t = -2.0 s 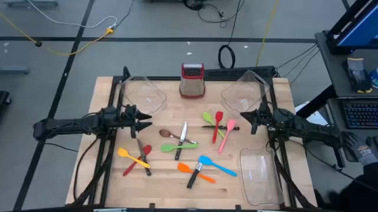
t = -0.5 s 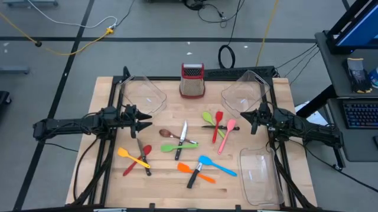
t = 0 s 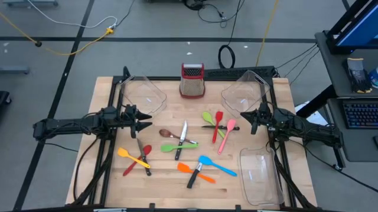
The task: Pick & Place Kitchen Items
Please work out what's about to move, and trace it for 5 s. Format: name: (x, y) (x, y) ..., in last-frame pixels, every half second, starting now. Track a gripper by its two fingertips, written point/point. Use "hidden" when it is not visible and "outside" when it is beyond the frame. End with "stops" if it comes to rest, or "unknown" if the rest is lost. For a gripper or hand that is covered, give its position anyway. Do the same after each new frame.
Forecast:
robot's left gripper: (153, 118)/(153, 124) (153, 118)/(153, 124) (153, 118)/(153, 124) (153, 118)/(153, 124) (152, 116)/(152, 120) (152, 118)/(151, 121) (150, 137)/(153, 137) (149, 153)/(153, 152) (151, 151)/(156, 148) (135, 164)/(142, 161) (129, 163)/(136, 161)

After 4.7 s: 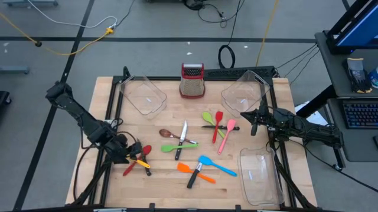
yellow spatula: (133, 158) (133, 158) (133, 158) (133, 158) (133, 158) (133, 158) (133, 158) (133, 158) (131, 160) (131, 152) (144, 145)
robot's left gripper: (129, 163)/(137, 160) (129, 163)/(136, 161) (125, 159)/(133, 157) (126, 159)/(133, 156) (127, 160)/(135, 157) (128, 160)/(135, 157) (127, 160)/(134, 157) (125, 158)/(133, 155) (128, 156)/(129, 155) (130, 146)/(130, 146) (146, 140)/(146, 140)

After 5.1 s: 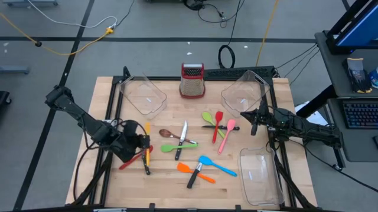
yellow spatula: (148, 144) (167, 141) (171, 137) (175, 132) (179, 124) (190, 120) (194, 118) stops
robot's left gripper: (151, 141)/(151, 141) (170, 140)/(170, 140) (175, 134)/(175, 134) (177, 130)/(177, 130) (182, 121)/(182, 121) (195, 116)/(195, 116) stops
robot's right gripper: (240, 113)/(240, 113) (241, 110)/(241, 110) (243, 106)/(243, 106) (243, 105)/(243, 105) (233, 111)/(233, 111) (220, 119)/(218, 114) (205, 126)/(202, 118) (200, 130)/(197, 121) (195, 129)/(192, 120) (194, 128)/(192, 121) (192, 123)/(192, 122)

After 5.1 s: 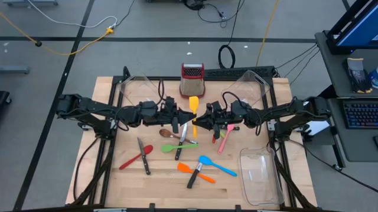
yellow spatula: (194, 117) (194, 117) (194, 118) (203, 116) (226, 128) (253, 152) (269, 165) (272, 171) (269, 173) (265, 174) (263, 174)
robot's left gripper: (196, 115)/(196, 115) (196, 114)/(196, 115) (195, 117)/(196, 122) (184, 114)/(186, 120) (170, 105)/(174, 112) (170, 105)/(174, 111) (170, 104)/(174, 111) (170, 105)/(174, 111) (170, 105)/(174, 111) (171, 104)/(175, 110) (172, 102)/(176, 108)
robot's right gripper: (192, 122)/(192, 122) (192, 122)/(192, 122) (192, 122)/(192, 121) (199, 119)/(200, 119) (227, 129)/(227, 129) (255, 157)/(255, 157) (270, 169)/(270, 169) (274, 175)/(274, 175) (268, 176)/(268, 176) (265, 177)/(265, 177) (263, 177)/(263, 177)

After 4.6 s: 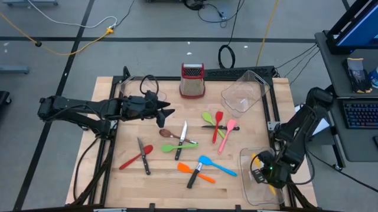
robot's left gripper: (171, 103)/(175, 109) (172, 102)/(176, 108) (172, 102)/(176, 109) (172, 103)/(176, 109) (173, 108)/(176, 115) (173, 118)/(175, 126) (173, 126)/(174, 132) (165, 135)/(169, 140) (159, 135)/(164, 137) (151, 141)/(158, 140) (147, 156)/(155, 154)
robot's right gripper: (264, 177)/(265, 177) (262, 177)/(263, 177) (261, 178)/(263, 177) (261, 180)/(264, 179) (267, 186)/(267, 186) (251, 173)/(251, 173) (237, 144)/(237, 144) (232, 128)/(232, 128) (233, 128)/(233, 128) (240, 127)/(240, 127) (241, 130)/(241, 130)

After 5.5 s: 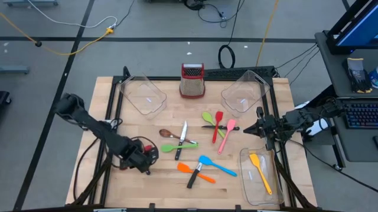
black-handled knife: (144, 156) (144, 156) (144, 156) (144, 156) (144, 156) (144, 154) (145, 150) (162, 144) (178, 139) (184, 135) (180, 132)
robot's left gripper: (142, 165)/(150, 162) (140, 165)/(148, 162) (140, 164)/(148, 161) (139, 161)/(146, 159) (142, 159)/(143, 159) (141, 159)/(142, 159) (146, 155)/(147, 155) (163, 150)/(165, 150) (180, 146)/(180, 147) (186, 144)/(185, 145) (183, 143)/(182, 144)

